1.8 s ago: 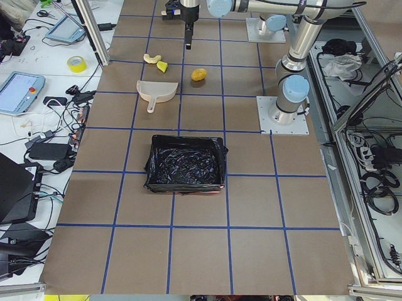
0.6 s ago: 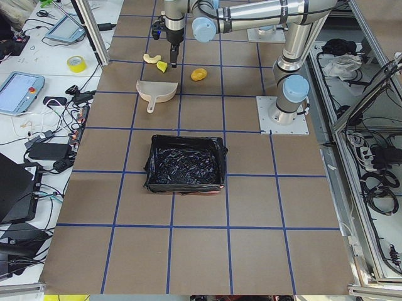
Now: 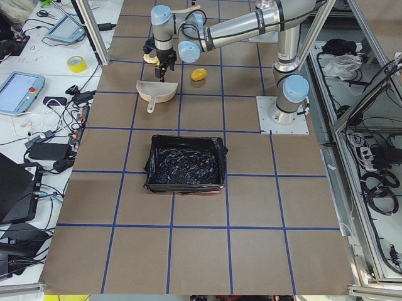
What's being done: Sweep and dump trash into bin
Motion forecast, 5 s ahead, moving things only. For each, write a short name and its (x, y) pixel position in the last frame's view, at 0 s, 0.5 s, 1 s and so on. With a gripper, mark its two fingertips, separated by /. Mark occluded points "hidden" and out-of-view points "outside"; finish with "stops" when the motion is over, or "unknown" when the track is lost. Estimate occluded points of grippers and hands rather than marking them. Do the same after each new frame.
beige hand brush with black bristles: (178, 13) (178, 13) (178, 13) (178, 14) (178, 14) (178, 13) (175, 14) (171, 18) (168, 22) (165, 26) (162, 31)
robot's left gripper: (163, 82)/(172, 71) (154, 91)/(169, 85) (145, 96)/(163, 96) (145, 105)/(161, 107) (146, 107)/(161, 108) (148, 108)/(154, 108) stops
robot's right gripper: (193, 7)/outside (193, 12)/(191, 5) (193, 14)/(190, 7) (192, 14)/(191, 10) (192, 16)/(191, 13) (191, 15)/(190, 13) (189, 12)/(188, 10) (184, 11)/(183, 9) (179, 22)/(179, 19) (177, 26)/(177, 24) (175, 31)/(175, 29)

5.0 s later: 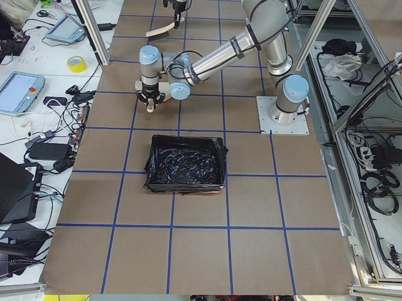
beige dustpan: (155, 92) (155, 92) (155, 92) (155, 92) (155, 92) (155, 92) (155, 92) (155, 92) (155, 92) (160, 92) (167, 92)
beige hand brush with black bristles: (163, 31) (159, 31) (158, 39) hidden hidden hidden hidden hidden hidden hidden hidden
yellow sponge piece: hidden hidden hidden hidden hidden hidden hidden (165, 82) (165, 86) (171, 87) (179, 88)
robot's right gripper: (175, 31)/(175, 28) (171, 32)/(171, 29) (171, 38)/(171, 36) (173, 49)/(173, 47) (177, 59)/(177, 57) (180, 67)/(181, 65) (180, 73)/(180, 71) (180, 78)/(181, 76) (181, 80)/(182, 78) (183, 67)/(183, 64) (188, 53)/(188, 51)

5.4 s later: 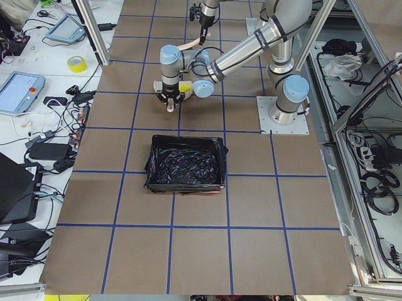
beige dustpan: (173, 92) (181, 92) (190, 92) (194, 92) (194, 92) (193, 92) (189, 91) (185, 97) (181, 113) (176, 129) (181, 150)
beige hand brush with black bristles: (192, 45) (197, 52) (202, 59) hidden hidden hidden hidden (189, 50) (177, 32) (164, 13) (166, 10)
pale curved croissant piece: hidden hidden (191, 86) (191, 86) (191, 87) (191, 88) (188, 88) (183, 94) (176, 111) (169, 129) (173, 148)
yellow sponge piece: (185, 88) (193, 88) (202, 88) (206, 89) (206, 89) (205, 90) (202, 89) (197, 95) (189, 112) (181, 129) hidden
orange-yellow potato-shaped lump: hidden hidden hidden hidden hidden hidden hidden hidden hidden (174, 122) (179, 137)
robot's left gripper: (169, 107)/(175, 107) (187, 106)/(193, 107) (190, 107)/(196, 108) (190, 107)/(196, 108) (189, 107)/(195, 108) (189, 107)/(195, 108) (187, 107)/(193, 108) (176, 106)/(183, 107) (168, 117)/(175, 116) (181, 149)/(189, 148) (193, 174)/(201, 172)
robot's right gripper: (201, 47)/(201, 45) (215, 53)/(215, 51) (219, 62)/(219, 60) (218, 69)/(218, 66) (218, 75)/(219, 72) (221, 76)/(222, 74) (215, 67)/(215, 64) (202, 51)/(202, 48) (185, 31)/(185, 28) (176, 13)/(176, 10) (176, 6)/(176, 4)

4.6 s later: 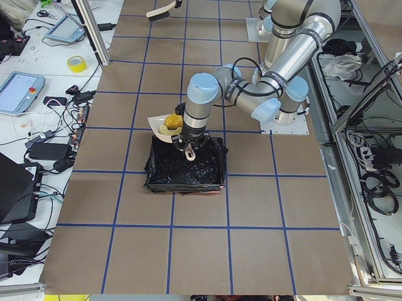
beige dustpan: (176, 131) (181, 152) (187, 173) (181, 172) (172, 166) (159, 137) (146, 104) (143, 93) (148, 93) (152, 94) (153, 94)
beige hand brush with black bristles: (163, 11) (166, 10) (169, 8) (172, 8) (174, 9) (175, 10) (176, 11) (177, 12) stops
pale curved croissant piece: (168, 131) (173, 151) (179, 170) hidden hidden hidden (177, 162) stops
yellow sponge piece: (180, 131) hidden hidden hidden (193, 180) stops
orange-yellow potato-shaped lump: (174, 122) (179, 139) (184, 156) hidden hidden hidden (193, 155) stops
robot's left gripper: (183, 152)/(191, 151) (194, 177)/(202, 175) (199, 192)/(208, 190) (186, 188)/(195, 187) (173, 180)/(183, 180) (135, 141)/(144, 144) (127, 113)/(134, 116) (131, 105)/(138, 108) (142, 110)/(148, 111) (145, 111)/(151, 112) (147, 111)/(153, 112)
robot's right gripper: (176, 11)/(176, 8) (177, 6)/(176, 4) (181, 8)/(181, 6) (184, 9)/(184, 6) (185, 10)/(185, 8) (187, 11)/(187, 9) (188, 13)/(188, 11) (190, 14)/(190, 12) (191, 15)/(191, 13) (192, 16)/(192, 15) (192, 17)/(192, 17)

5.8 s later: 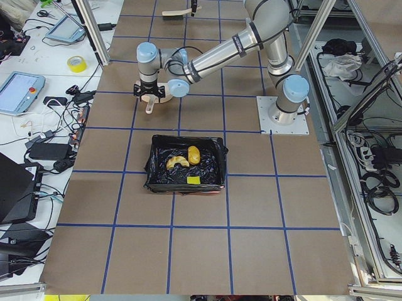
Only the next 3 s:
robot's left gripper: (142, 101)/(158, 102) (156, 82)/(173, 77) (182, 68)/(195, 58) (195, 62)/(198, 49) (196, 54)/(196, 42) stops
robot's right gripper: (192, 18)/(191, 13) (190, 14)/(190, 8) outside outside outside stops

